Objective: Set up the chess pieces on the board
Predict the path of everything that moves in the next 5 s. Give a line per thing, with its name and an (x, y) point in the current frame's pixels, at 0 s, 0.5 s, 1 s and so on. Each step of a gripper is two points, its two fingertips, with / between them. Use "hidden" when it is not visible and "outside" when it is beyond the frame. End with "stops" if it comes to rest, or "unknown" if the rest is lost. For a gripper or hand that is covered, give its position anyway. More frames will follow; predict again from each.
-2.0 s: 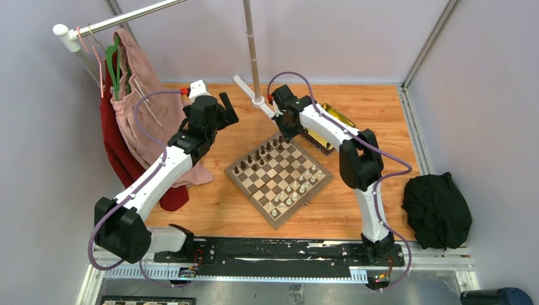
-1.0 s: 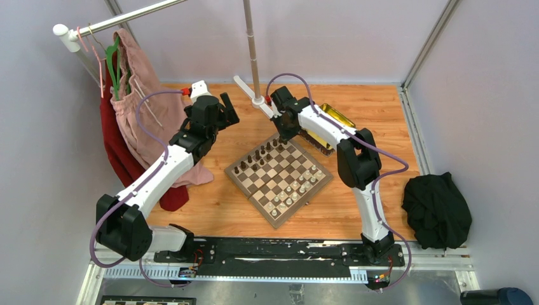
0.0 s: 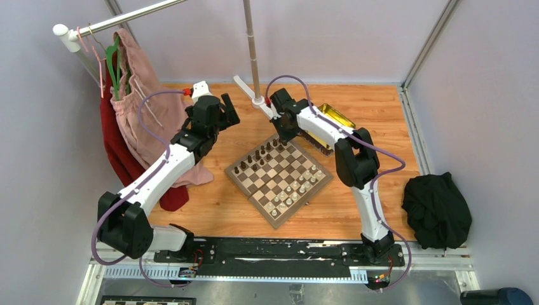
robot's right gripper: (285, 142)/(285, 142) (285, 142)/(285, 142) (284, 144)/(289, 142) (285, 144)/(290, 141) (286, 145)/(291, 142) (295, 134)/(301, 132) (326, 131)/(333, 130) (327, 135)/(334, 134) (326, 139)/(333, 138) (328, 140)/(333, 140) (329, 141)/(329, 141)

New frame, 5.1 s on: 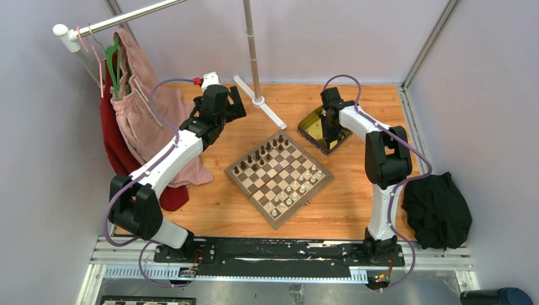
dark chess pawn: (328, 144) (328, 143) (327, 136) hidden hidden hidden hidden (273, 152) stops
robot's left gripper: (217, 113)/(240, 106) (217, 111)/(241, 104) (215, 110)/(239, 104) (209, 117)/(233, 110) (205, 122)/(229, 114) (201, 127)/(225, 118) stops
robot's right gripper: (329, 141)/(329, 141) (329, 140)/(329, 140) (329, 132)/(329, 132) (313, 122)/(313, 122) (284, 137)/(284, 137) (275, 149)/(275, 149) stops

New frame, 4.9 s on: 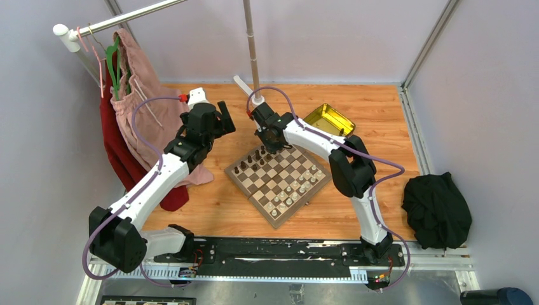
robot's right gripper: (272, 151)/(275, 149) (271, 150)/(275, 148) (272, 145)/(276, 142) (303, 125)/(308, 123) (335, 126)/(340, 125) (339, 129)/(347, 129) (340, 126)/(348, 127) (338, 127)/(346, 128) (339, 128)/(346, 129) (340, 129)/(344, 130) (341, 133)/(343, 133)

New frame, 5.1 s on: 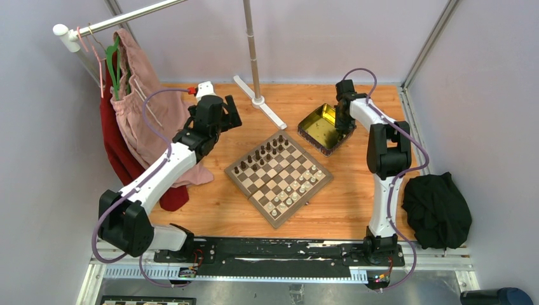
robot's left gripper: (212, 121)/(236, 114) (211, 119)/(235, 113) (209, 120)/(233, 113) (203, 125)/(227, 116) (192, 140)/(216, 129) (188, 146)/(211, 133) (177, 151)/(200, 136) (173, 154)/(195, 139) stops
robot's right gripper: (341, 133)/(343, 133) (340, 131)/(341, 131) (336, 123)/(338, 123) (309, 117)/(311, 116) (273, 143)/(275, 141) (261, 164)/(263, 162) (256, 172)/(258, 170) (250, 177)/(251, 175) (248, 176)/(250, 175) stops

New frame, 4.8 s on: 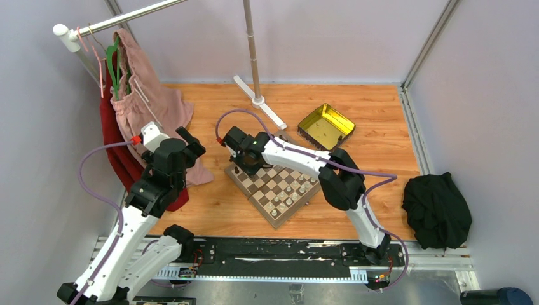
robot's left gripper: (174, 154)/(196, 139) (174, 154)/(196, 139) (174, 154)/(196, 139) (174, 154)/(196, 139) (175, 154)/(197, 139) (176, 154)/(197, 139) (177, 151)/(199, 136) (183, 141)/(205, 126) (188, 139)/(210, 124) (191, 136)/(213, 123) (194, 135)/(216, 122)
robot's right gripper: (251, 174)/(252, 172) (250, 174)/(252, 172) (250, 173)/(252, 172) (250, 174)/(252, 171) (249, 174)/(252, 171) (248, 174)/(252, 169) (248, 169)/(252, 164) (259, 155)/(265, 150) (297, 141)/(306, 137) (310, 136)/(320, 133) (310, 141)/(317, 138)

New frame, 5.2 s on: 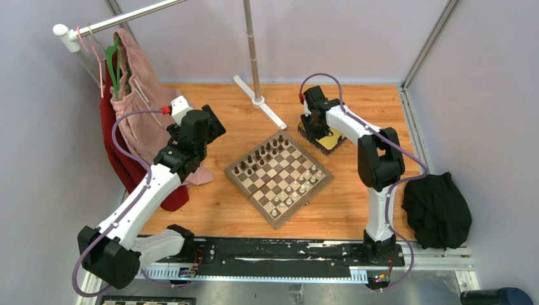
gold metal tin: (326, 129) (329, 128) (331, 127) (337, 126) (341, 114) (332, 108) (321, 119) (322, 128) (322, 128) (319, 124) (317, 122)
robot's left gripper: (194, 134)/(217, 122) (196, 130)/(219, 118) (197, 125)/(221, 114) (200, 120)/(223, 111) (203, 119)/(226, 110) (203, 117)/(227, 108) (206, 115)/(229, 105) (205, 122)/(227, 111) (207, 121)/(228, 110) (204, 125)/(224, 112) (205, 129)/(224, 116)
robot's right gripper: (311, 141)/(317, 139) (314, 136)/(314, 136) (315, 130)/(315, 130) (318, 128)/(318, 128) (319, 119)/(319, 119) (311, 116)/(311, 116) (305, 126)/(305, 126) (306, 139)/(306, 139) (307, 139)/(307, 139) (302, 134)/(303, 133) (299, 135)/(305, 130)

